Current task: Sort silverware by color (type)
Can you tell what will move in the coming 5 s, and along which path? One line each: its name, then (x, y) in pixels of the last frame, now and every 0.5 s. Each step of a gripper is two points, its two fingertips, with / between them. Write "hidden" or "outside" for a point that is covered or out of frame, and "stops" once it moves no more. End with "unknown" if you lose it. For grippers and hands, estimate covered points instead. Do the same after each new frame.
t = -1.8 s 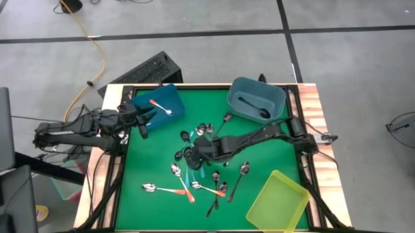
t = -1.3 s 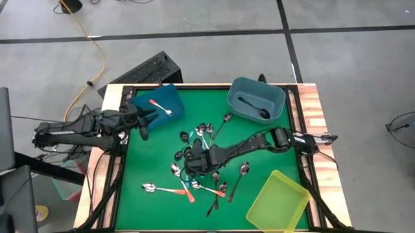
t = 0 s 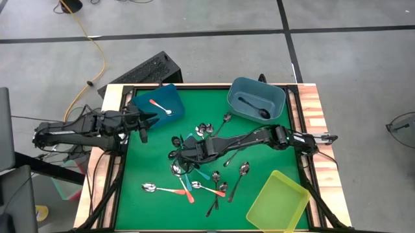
blue-handled spoon: (185, 153) (201, 157) (218, 160) (231, 182) (243, 194) (250, 201) hidden hidden hidden hidden (283, 206)
robot's right gripper: (194, 154)/(194, 154) (211, 151)/(211, 151) (222, 166)/(222, 166) (236, 194)/(236, 194) (246, 204)/(246, 204) (261, 218)/(261, 218) (280, 230)/(280, 230) (283, 218)/(283, 218) (283, 216)/(285, 216) (274, 212)/(282, 212) (245, 201)/(251, 198)

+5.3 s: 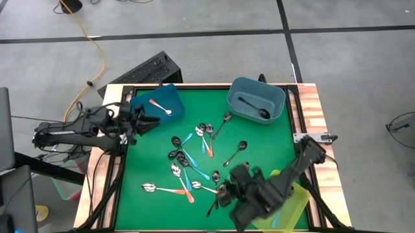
robot's left gripper: (161, 120)/(160, 123) (159, 120)/(158, 123) (159, 115)/(158, 118) (158, 110)/(158, 114) (157, 106)/(158, 109) (159, 103)/(161, 106) (164, 105)/(166, 108) (164, 105)/(166, 108) (165, 107)/(166, 109) (165, 107)/(166, 110) (167, 113)/(168, 115)
robot's right gripper: (225, 177)/(230, 173) (203, 141)/(207, 133) (223, 116)/(225, 108) (254, 103)/(255, 96) (259, 113)/(259, 107) (250, 132)/(248, 126) (251, 123)/(249, 118) (252, 117)/(250, 113) (243, 127)/(242, 122) (232, 138)/(233, 134) (231, 153)/(232, 149)

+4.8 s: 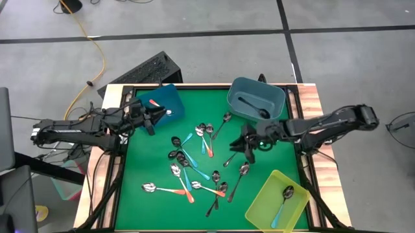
robot's left gripper: (165, 108)/(167, 110) (170, 130)/(170, 133) (176, 139)/(176, 143) (180, 141)/(180, 145) (180, 143)/(180, 147) (175, 138)/(174, 142) (166, 165)/(163, 170) (162, 187)/(158, 192) (164, 189)/(161, 194) (163, 183)/(161, 188) (163, 187)/(162, 193)
robot's right gripper: (229, 150)/(229, 146) (233, 154)/(233, 150) (233, 154)/(233, 149) (232, 149)/(233, 145) (230, 149)/(231, 145) (226, 143)/(227, 138) (228, 144)/(230, 137) (229, 140)/(231, 134) stops

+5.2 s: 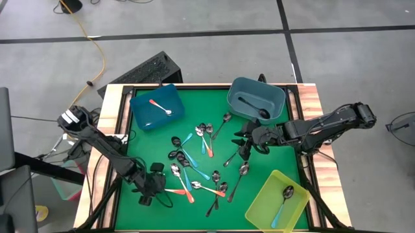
red-handled spoon: (163, 190) (163, 189) (163, 184) (165, 164) (166, 132) (169, 127) (169, 128) (175, 129) (176, 127) (180, 109) (170, 96)
robot's left gripper: (163, 186)/(161, 191) (162, 188)/(162, 189) (159, 184)/(159, 184) (167, 165)/(167, 165) (168, 133)/(168, 133) (170, 130)/(170, 130) (170, 130)/(170, 130) (177, 130)/(177, 130) (178, 128)/(178, 129) (162, 113)/(164, 116) (147, 101)/(148, 105)
robot's right gripper: (231, 141)/(234, 135) (231, 141)/(234, 135) (231, 141)/(233, 136) (224, 135)/(226, 129) (206, 128)/(207, 123) (177, 130)/(178, 121) (170, 126)/(171, 115) (171, 120)/(171, 120) (173, 117)/(173, 117) (179, 99)/(179, 99) (170, 85)/(170, 85)

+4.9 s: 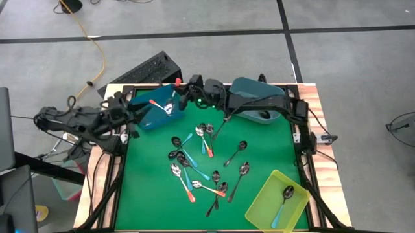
red-handled spoon: (173, 96) (156, 98) (158, 101) (160, 105) (162, 109) (163, 112) stops
robot's left gripper: (149, 103)/(151, 106) (144, 100)/(146, 104) (144, 100)/(146, 104) (144, 100)/(146, 104) (144, 100)/(146, 104) (145, 102)/(147, 105) (145, 102)/(147, 106) (149, 106)/(151, 110) (156, 111)/(158, 115) (159, 116)/(161, 119) (160, 115)/(161, 119)
robot's right gripper: (172, 85)/(172, 84) (157, 88)/(157, 88) (160, 88)/(160, 88) (160, 93)/(161, 93) (157, 94)/(162, 92) (157, 80)/(162, 74) (192, 70)/(196, 62) (228, 100)/(230, 92) (237, 137)/(238, 127) (231, 152)/(233, 144) (237, 152)/(238, 145)

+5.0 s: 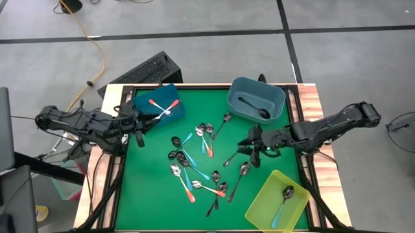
small black spoon: (235, 153) (235, 153) (235, 153) (235, 154) (237, 145) (241, 131) (248, 108) (253, 100) (254, 103) stops
robot's left gripper: (160, 115)/(161, 119) (164, 118)/(166, 122) (164, 117)/(166, 121) (164, 117)/(165, 120) (164, 116)/(165, 120) (164, 116)/(165, 120) (164, 116)/(165, 120) (163, 115)/(165, 119) (163, 115)/(165, 119) (164, 116)/(165, 119) (166, 124)/(167, 128)
robot's right gripper: (237, 152)/(238, 145) (239, 155)/(237, 148) (239, 159)/(235, 152) (240, 157)/(237, 153) (237, 152)/(237, 152) (234, 143)/(234, 142) (243, 104)/(243, 104) (256, 101)/(256, 101) (255, 104)/(257, 103) (252, 100)/(255, 97) (262, 117)/(264, 113)

